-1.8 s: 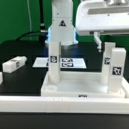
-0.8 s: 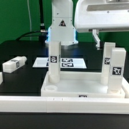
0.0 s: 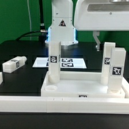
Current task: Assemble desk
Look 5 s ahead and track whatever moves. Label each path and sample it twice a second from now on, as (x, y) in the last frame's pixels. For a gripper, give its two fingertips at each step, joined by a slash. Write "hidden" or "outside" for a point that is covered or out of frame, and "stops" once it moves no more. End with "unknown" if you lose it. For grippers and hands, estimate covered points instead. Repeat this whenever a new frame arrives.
white tagged desk leg: (117, 71) (117, 71) (118, 71) (118, 71) (119, 71) stops
white desk top: (83, 86) (83, 86) (84, 87) (85, 87) (85, 87) (86, 88) (86, 88) (85, 88) (85, 87) stops
gripper: (104, 50)/outside (105, 54)/outside (112, 54)/(125, 55) (113, 54)/(126, 55) (115, 54)/(126, 56) (116, 54)/(124, 56) (110, 54)/outside (109, 56)/outside (108, 57)/outside (115, 57)/(127, 57) (115, 57)/(127, 58)

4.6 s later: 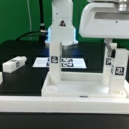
white tagged desk leg: (120, 71) (119, 72) (118, 72) (118, 72) (118, 72) (118, 72) (119, 72) (119, 73) (120, 73) (118, 73) (116, 73)
gripper: (115, 57)/(127, 58) (114, 57)/(127, 58) (113, 57)/(124, 59) (114, 58)/(121, 60) (110, 57)/(128, 62) (109, 58)/outside (110, 59)/outside (109, 59)/outside (116, 59)/(128, 59) (114, 59)/(127, 60) (112, 59)/(123, 61)

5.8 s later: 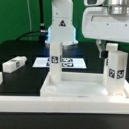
white tagged desk leg: (116, 73) (116, 73) (116, 73) (116, 73) (116, 73) (117, 74) (118, 74) (119, 74) (120, 74) (121, 74) (121, 74)
white desk top: (83, 87) (83, 87) (83, 87) (81, 87) (81, 87) (83, 87) (84, 88) (85, 88) stops
gripper: (108, 58)/(128, 63) (105, 59)/outside (106, 59)/outside (108, 60)/outside (112, 60)/(124, 60) (112, 60)/(125, 61) (113, 60)/(125, 62) (115, 60)/(124, 62) (114, 59)/(125, 63) (111, 59)/outside (112, 60)/outside

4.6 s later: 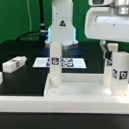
gripper: (111, 59)/outside (113, 61)/outside (113, 61)/outside (119, 62)/outside (116, 61)/outside (115, 61)/(126, 63) (116, 61)/(124, 63) (110, 60)/outside (110, 60)/outside (112, 60)/outside (114, 61)/outside

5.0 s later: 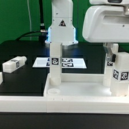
white tagged desk leg: (121, 75) (120, 75) (116, 75) (105, 73) (111, 71) (109, 70) (108, 69) stops
white desk top: (86, 89) (84, 88) (82, 86) (75, 82) (78, 85) (77, 84) (76, 84) stops
white tagged desk leg: (56, 64) (56, 63) (57, 60) (61, 54) (51, 60) (50, 60) (48, 59) stops
white tagged desk leg: (110, 65) (110, 65) (110, 65) (110, 64) (104, 62) (101, 61) (100, 61) stops
gripper: (114, 61)/outside (117, 61)/(128, 61) (113, 61)/(126, 62) (102, 59)/(113, 62) (96, 55)/(119, 61) (65, 31)/(89, 33) (58, 31)/(82, 33) (23, 32)/(46, 34) (11, 34)/(34, 35) outside/(17, 49) outside/(17, 54)

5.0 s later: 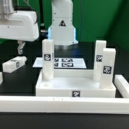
white tagged desk leg: (15, 64) (15, 64) (15, 64) (15, 64) (15, 64) (15, 64) (14, 64) (14, 60) (15, 53) (15, 48) (11, 49)
gripper: outside/(17, 54) outside/(14, 58) (2, 56)/(18, 58) (2, 58)/(17, 60) (1, 62)/(17, 64) (2, 65)/(17, 67) (6, 66)/(13, 67) (4, 55)/(12, 56) (3, 53)/(11, 53) (8, 43)/(17, 44) (4, 43)/(14, 44)

